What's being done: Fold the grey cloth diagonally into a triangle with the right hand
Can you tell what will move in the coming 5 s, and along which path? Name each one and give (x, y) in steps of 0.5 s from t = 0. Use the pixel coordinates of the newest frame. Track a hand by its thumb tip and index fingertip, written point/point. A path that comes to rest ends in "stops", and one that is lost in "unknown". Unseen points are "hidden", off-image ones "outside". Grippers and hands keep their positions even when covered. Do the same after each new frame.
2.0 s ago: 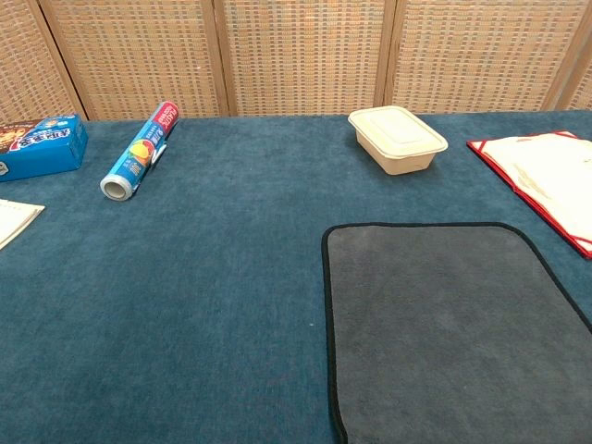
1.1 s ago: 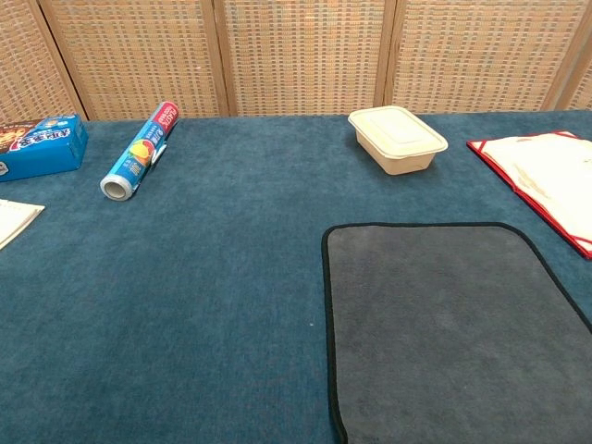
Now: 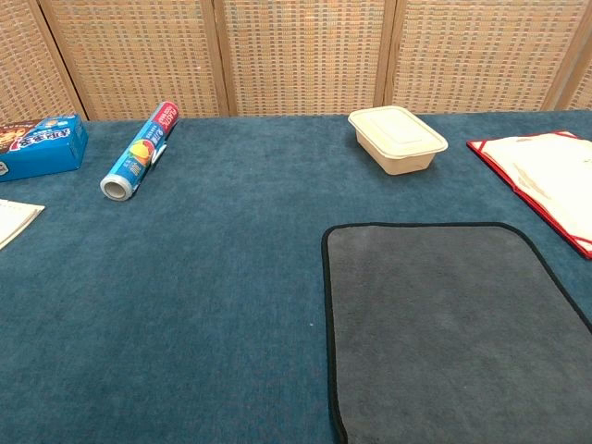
right robot hand: outside outside outside (590, 390)/(584, 360) (590, 393)/(586, 364) (590, 393)/(590, 366) (590, 390)/(590, 366) (590, 388)/(590, 370) (590, 379)/(590, 363) stops

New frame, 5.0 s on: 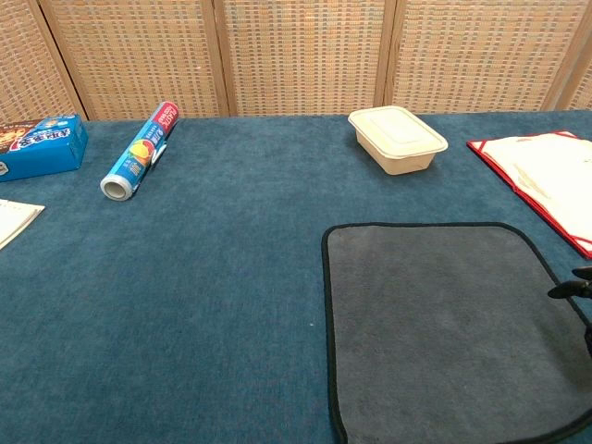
grey cloth with green underside: (460, 335) (451, 332) (436, 325) (425, 317) (418, 310) (413, 305) (410, 303) (408, 301) (405, 295) stops
right robot hand: (590, 380)/(590, 364) (572, 362)/(577, 347) (517, 315)/(526, 301) (470, 280)/(480, 268) (439, 259)/(448, 248) (414, 244)/(422, 234) (397, 240)/(405, 229) (383, 239)/(390, 228) (375, 225)/(382, 216) (375, 225)/(382, 216) (375, 229)/(384, 220)

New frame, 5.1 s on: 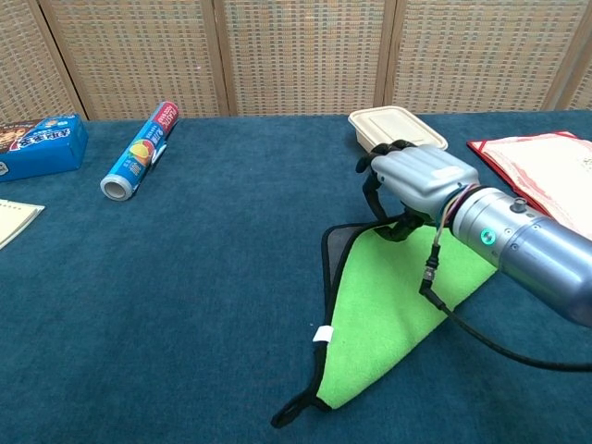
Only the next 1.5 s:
right robot hand: (376, 229)/(384, 221) (389, 241)/(357, 179) (422, 226)/(385, 152) (532, 231)/(484, 149)

